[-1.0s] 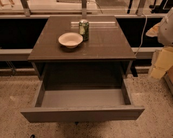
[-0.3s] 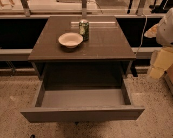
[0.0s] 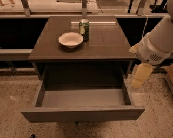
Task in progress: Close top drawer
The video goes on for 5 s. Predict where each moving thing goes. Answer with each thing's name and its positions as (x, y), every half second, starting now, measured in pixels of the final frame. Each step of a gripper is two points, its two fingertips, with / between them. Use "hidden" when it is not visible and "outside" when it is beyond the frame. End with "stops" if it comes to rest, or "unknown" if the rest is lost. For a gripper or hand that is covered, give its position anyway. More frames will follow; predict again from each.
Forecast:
gray top drawer: (83, 95) (83, 95) (83, 95) (83, 95) (83, 95) (83, 95) (83, 93) (83, 91) (83, 89) (83, 86) (83, 85)
robot gripper with yellow fingers: (130, 50)/(133, 89) (120, 63)/(123, 104) (117, 67)/(120, 107) (110, 75)/(113, 115) (104, 82)/(107, 118) (98, 88)/(102, 118) (95, 87)/(99, 114) (95, 83)/(98, 109) (95, 73)/(97, 102) (95, 70)/(96, 97) (96, 69)/(96, 98)

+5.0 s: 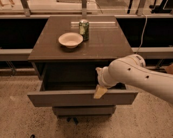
gray top drawer: (83, 85) (83, 85) (83, 85) (83, 85) (83, 85) (83, 84) (83, 82) (83, 79) (83, 77) (83, 75) (83, 74)
robot gripper with yellow fingers: (96, 69)/(96, 98) (98, 73)/(98, 101) (101, 87)/(100, 109) (93, 93)/(92, 108) (85, 99)/(85, 107) (80, 102)/(80, 105) (79, 98)/(79, 101) (79, 95)/(79, 98) (79, 90)/(78, 92) (79, 88)/(79, 90) (80, 85)/(79, 87)

